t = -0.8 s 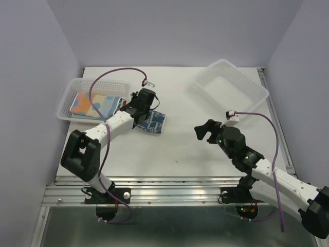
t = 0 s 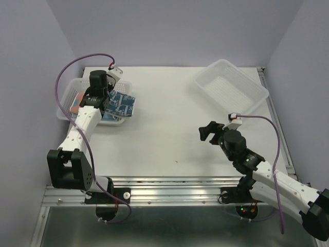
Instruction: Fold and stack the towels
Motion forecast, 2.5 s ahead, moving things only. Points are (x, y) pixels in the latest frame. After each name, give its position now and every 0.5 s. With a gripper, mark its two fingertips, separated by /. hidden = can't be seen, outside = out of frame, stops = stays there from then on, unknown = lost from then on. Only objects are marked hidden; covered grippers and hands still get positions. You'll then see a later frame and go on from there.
blue patterned folded towel: (119, 104) (111, 105) (106, 105) (103, 106) stops
robot's left gripper: (95, 89)/(95, 89) (86, 91)/(86, 91) (77, 89)/(77, 89) (83, 97)/(83, 97) (78, 95)/(78, 95) (68, 82)/(85, 89)

